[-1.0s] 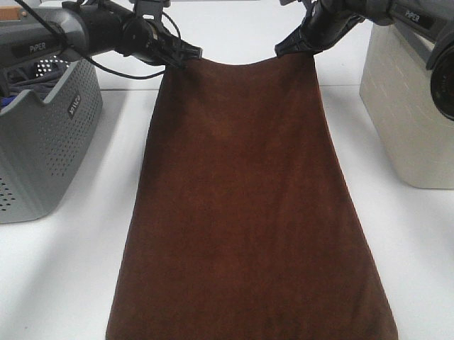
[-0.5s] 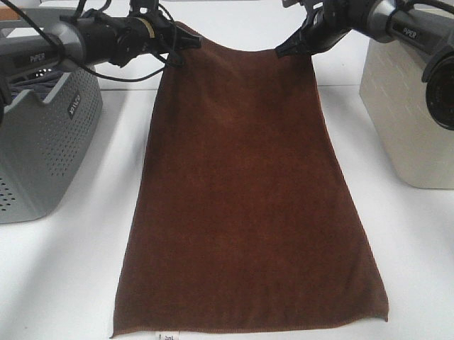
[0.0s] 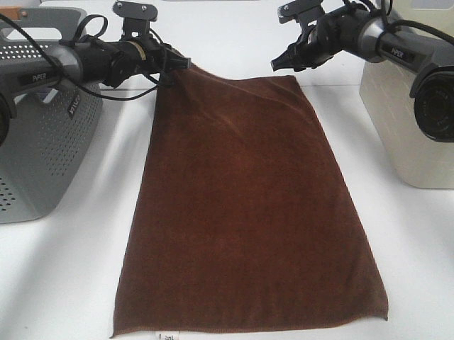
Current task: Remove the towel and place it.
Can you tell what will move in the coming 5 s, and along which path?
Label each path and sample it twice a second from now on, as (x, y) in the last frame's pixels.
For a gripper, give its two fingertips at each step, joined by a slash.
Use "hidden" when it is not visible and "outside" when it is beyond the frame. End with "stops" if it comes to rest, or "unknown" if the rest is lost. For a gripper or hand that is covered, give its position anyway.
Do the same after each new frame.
left gripper: (171, 55)/(177, 57) (187, 33)/(199, 34) (193, 3)/(207, 7) outside outside outside outside outside outside outside outside
right gripper: (295, 70)/(302, 69) (294, 41)/(305, 38) outside outside outside outside outside outside outside outside outside

